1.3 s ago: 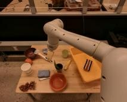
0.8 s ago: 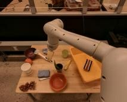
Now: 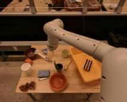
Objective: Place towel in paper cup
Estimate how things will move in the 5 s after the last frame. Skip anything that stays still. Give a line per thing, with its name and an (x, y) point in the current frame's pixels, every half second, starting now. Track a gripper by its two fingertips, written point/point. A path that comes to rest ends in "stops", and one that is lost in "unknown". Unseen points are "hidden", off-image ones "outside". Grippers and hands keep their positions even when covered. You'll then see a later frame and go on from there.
crumpled blue-gray towel: (46, 51) (46, 51) (46, 51) (46, 51) (46, 51) (46, 51) (46, 51) (46, 51) (47, 51) (47, 50) (48, 49)
robot's right gripper: (55, 49)/(51, 60) (55, 49)/(51, 60) (57, 50)/(53, 58) (58, 48)/(57, 51) (57, 41)/(53, 50) (56, 39)/(53, 49) (56, 40)/(52, 49) (54, 43)/(50, 52) (50, 47)/(46, 55) (46, 51)/(44, 56) (45, 53)/(45, 54)

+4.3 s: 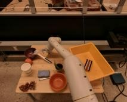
crumpled blue-gray towel: (47, 51) (48, 49) (49, 48) (50, 46) (47, 44) (40, 48) (34, 51) (24, 57) (19, 63) (23, 66) (26, 67)
robot's right gripper: (48, 49)/(44, 56) (45, 53)/(44, 55) (46, 53)/(46, 53) (50, 47)/(50, 47) (48, 45)/(48, 46) (44, 50)/(44, 50) (41, 50)/(41, 51) (25, 57)/(26, 57) (19, 62)/(20, 63) (28, 68)/(28, 68) (27, 64)/(29, 69)

